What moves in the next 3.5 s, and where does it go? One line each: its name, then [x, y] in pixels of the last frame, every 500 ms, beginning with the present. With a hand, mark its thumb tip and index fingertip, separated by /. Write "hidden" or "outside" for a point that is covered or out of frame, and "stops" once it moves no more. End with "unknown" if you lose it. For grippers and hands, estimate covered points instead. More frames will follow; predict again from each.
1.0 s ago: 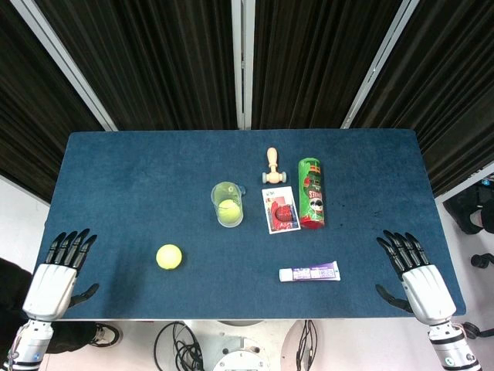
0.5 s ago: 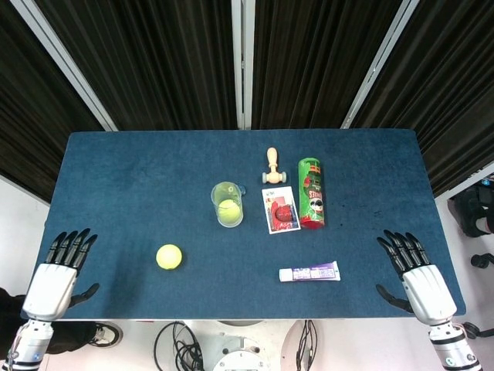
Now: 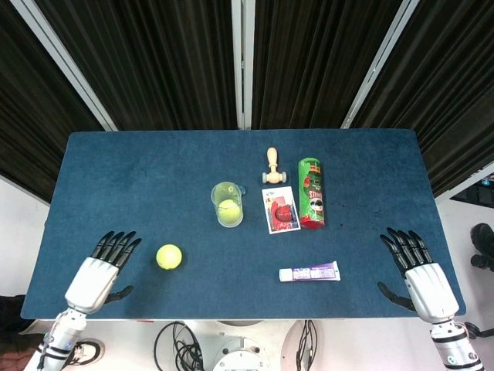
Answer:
yellow tennis ball: [169, 257] [169, 257] [169, 256] [165, 249] [186, 214] [224, 190] [227, 194] [231, 198]
left robot hand: [132, 287]/[141, 239] [166, 285]/[182, 241] [169, 276]/[181, 240] [168, 264]/[176, 236] [191, 229]/[197, 199] [231, 205]/[235, 175] [230, 208]/[237, 172] [228, 212]/[239, 161]
right robot hand: [378, 283]/[381, 236] [381, 283]/[385, 235] [382, 282]/[385, 234] [382, 283]/[385, 235] [381, 285]/[384, 236] [385, 284]/[388, 234] stops

